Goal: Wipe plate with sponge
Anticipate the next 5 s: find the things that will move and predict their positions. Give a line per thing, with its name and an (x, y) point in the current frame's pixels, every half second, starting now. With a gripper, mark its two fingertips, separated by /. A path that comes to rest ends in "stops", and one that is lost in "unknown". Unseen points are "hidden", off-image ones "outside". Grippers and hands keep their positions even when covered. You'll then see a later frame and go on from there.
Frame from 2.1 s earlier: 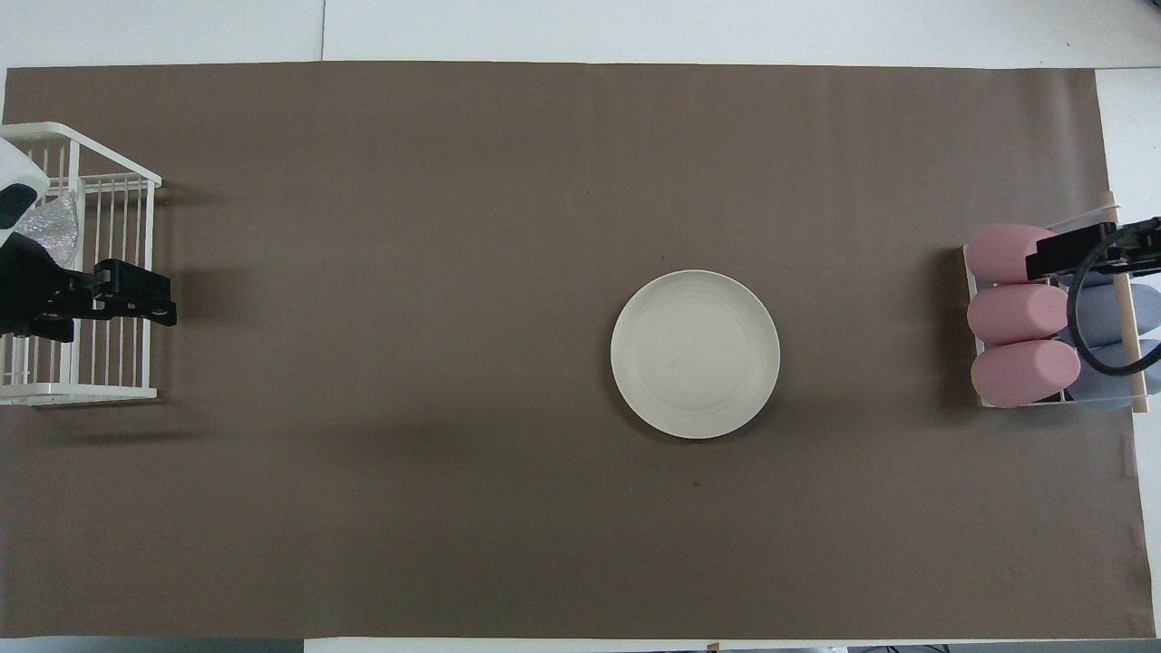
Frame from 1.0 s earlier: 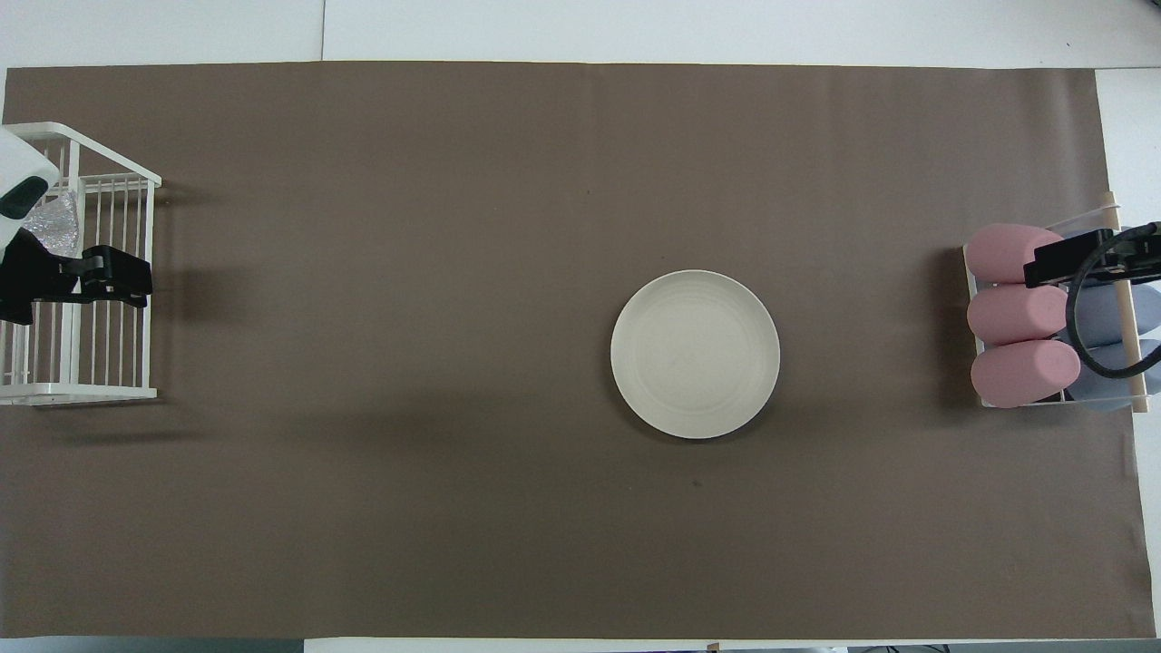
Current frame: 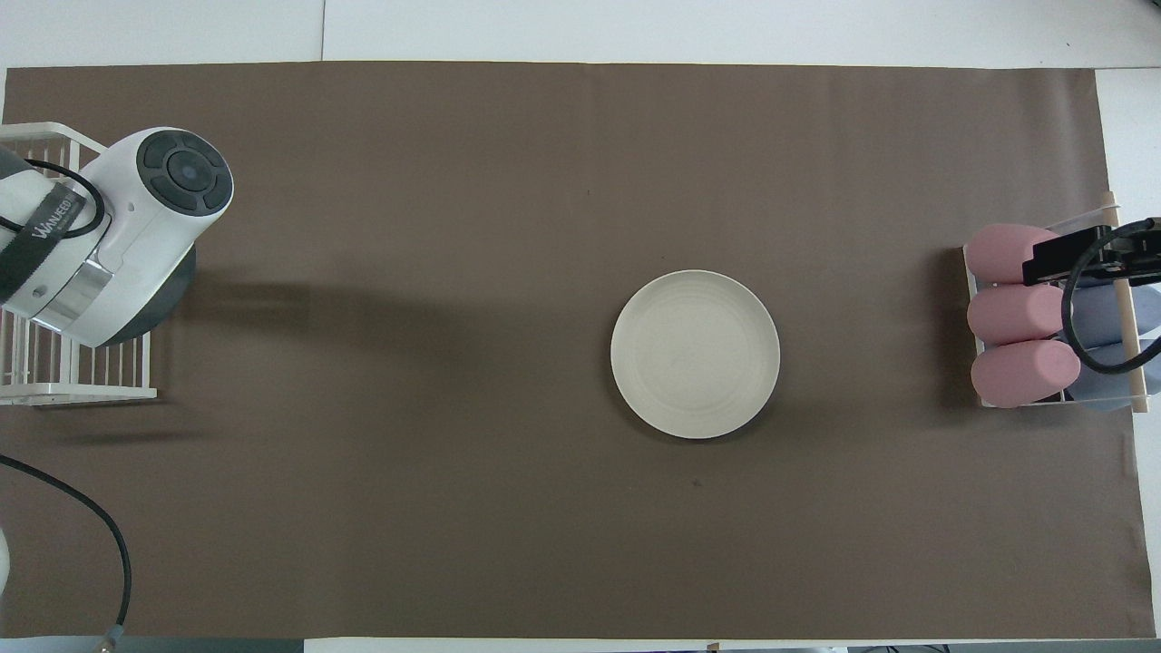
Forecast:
silver mesh sponge: hidden hidden hidden hidden (254, 265) (385, 296) (503, 348) (559, 379) (568, 385) stops
robot's left gripper: (113, 239)/(16, 235) (83, 231)/(41, 229) (60, 219)/(56, 219) (94, 225)/(90, 226) (225, 233)/(223, 236) (357, 272)/(356, 275) (483, 328)/(482, 330) (540, 368)/(539, 369) stops
robot's right gripper: (1131, 272)/(1032, 272) (1131, 272)/(1031, 272) (1130, 273)/(1031, 273) (1130, 278)/(1030, 269) (1129, 289)/(1029, 265) (1099, 318)/(1005, 269) (1035, 354)/(963, 278) (861, 375)/(821, 278) (767, 408)/(737, 314) (681, 429)/(662, 339) (624, 437)/(611, 348)

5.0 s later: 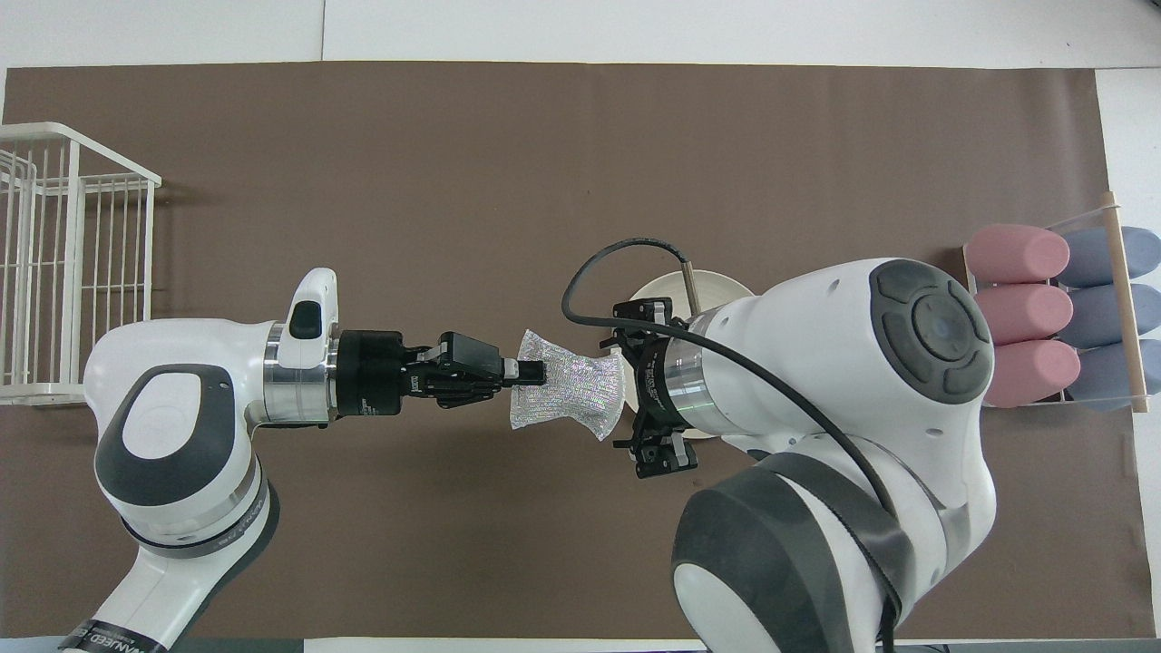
silver mesh sponge: (568, 386) (565, 388) (562, 390) (555, 389) (597, 382) (639, 370) (662, 380) (722, 359) (693, 366) (659, 376) (677, 368)
robot's left gripper: (539, 370)/(539, 372) (538, 372)/(537, 373) (536, 376)/(535, 377) (535, 379)/(535, 380) (533, 369)/(525, 389) (500, 358)/(488, 385) (429, 365)/(404, 385) (392, 380)/(352, 392) stops
robot's right gripper: (625, 436)/(612, 348) (598, 443)/(586, 356) (578, 427)/(570, 362) (571, 396)/(570, 384) (609, 384)/(607, 376) (662, 365)/(659, 358) (675, 378)/(673, 372) (734, 350)/(730, 344) (703, 364)/(700, 358) (670, 376)/(668, 369) (715, 352)/(712, 346)

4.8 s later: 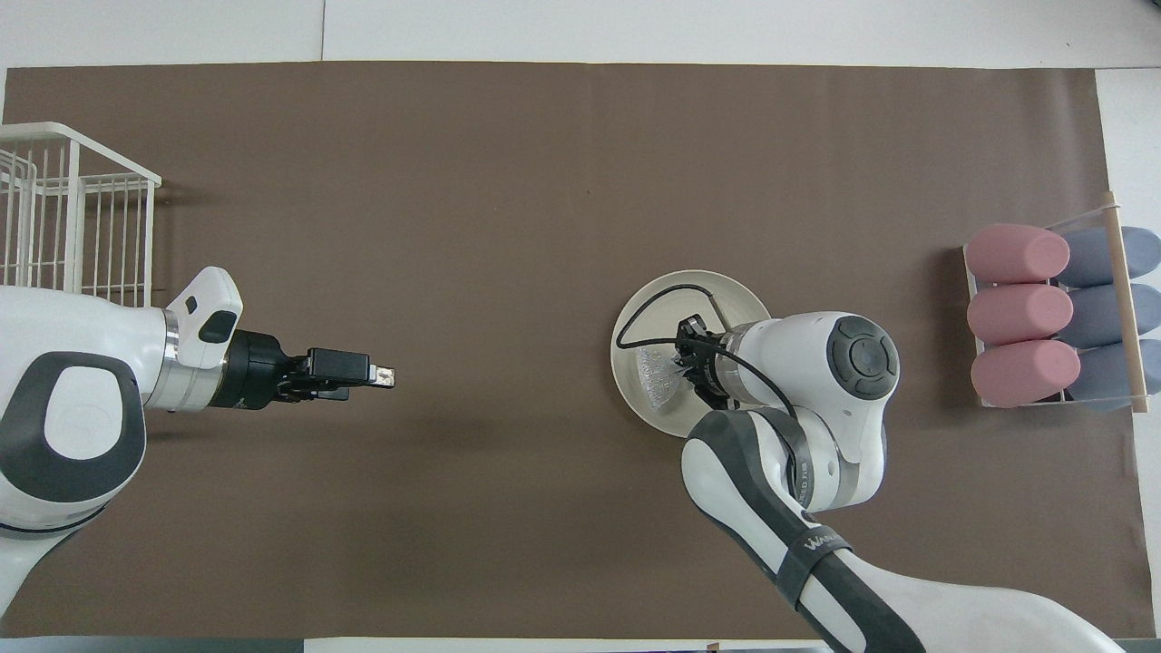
silver mesh sponge: (668, 372) (695, 360) (640, 383) (605, 373) (555, 391) (545, 400) (537, 406) (537, 406) (541, 404) (551, 399) (517, 394)
robot's left gripper: (388, 375)/(347, 388) (387, 369)/(345, 384) (387, 368)/(345, 384) (383, 366)/(342, 382) (395, 345)/(377, 374) (446, 338)/(442, 372) (489, 345)/(481, 376) (517, 366)/(514, 372) (517, 368)/(516, 370) (515, 367)/(515, 369) (493, 354)/(493, 355)
robot's right gripper: (705, 356)/(702, 350) (694, 361)/(692, 355) (653, 378)/(651, 372) (623, 368)/(621, 360) (569, 392)/(566, 383) (567, 400)/(564, 391) (564, 403)/(562, 394) (565, 402)/(563, 393) (567, 401)/(564, 391) (609, 406)/(582, 338) (746, 352)/(677, 288)

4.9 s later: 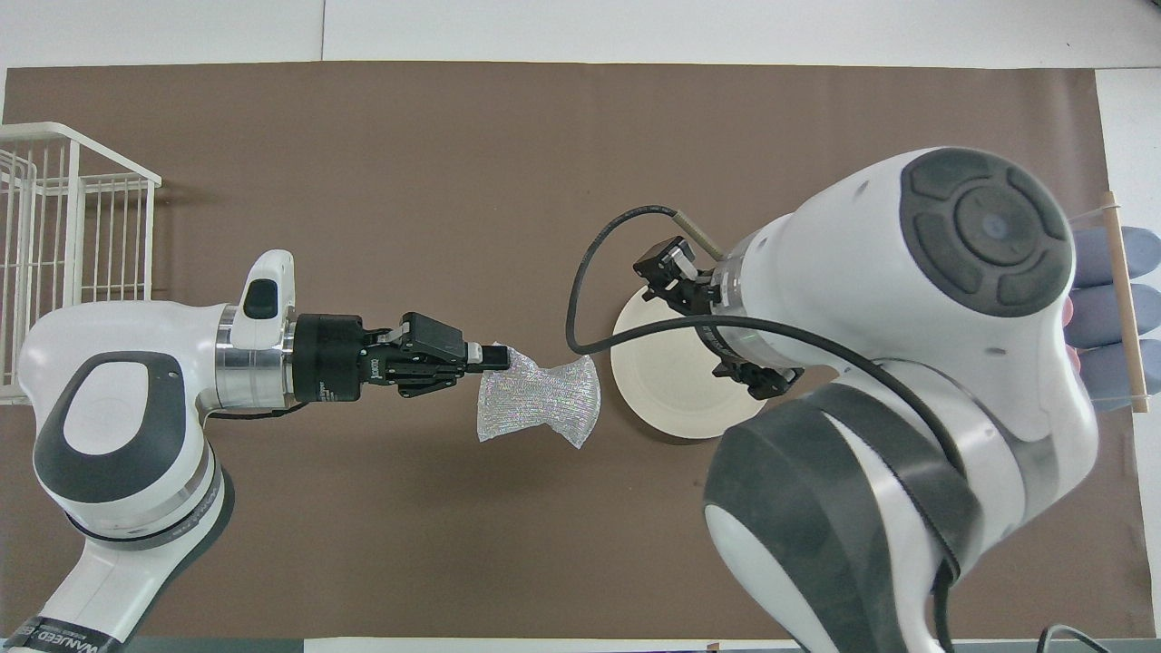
silver mesh sponge: (537, 397) (449, 381) (343, 362) (187, 337) hidden hidden hidden hidden hidden hidden (40, 232)
robot's left gripper: (505, 357)/(504, 358) (436, 346)/(435, 348) (329, 322)/(327, 324) (138, 282)/(134, 282) (2, 200)/outside (6, 179)/(2, 178) (37, 197)/(34, 197) (54, 203)/(44, 202) (104, 209)/(10, 200) (139, 200)/(41, 212) (116, 246)/(16, 279)
robot's right gripper: (715, 364)/(653, 295) (889, 307)/(804, 270) (994, 284)/(904, 271) (1060, 285)/(962, 290) (1113, 286)/(1015, 291) (1136, 285)/(1038, 288) (1134, 284)/(1036, 287) (1134, 284)/(1036, 287) stops

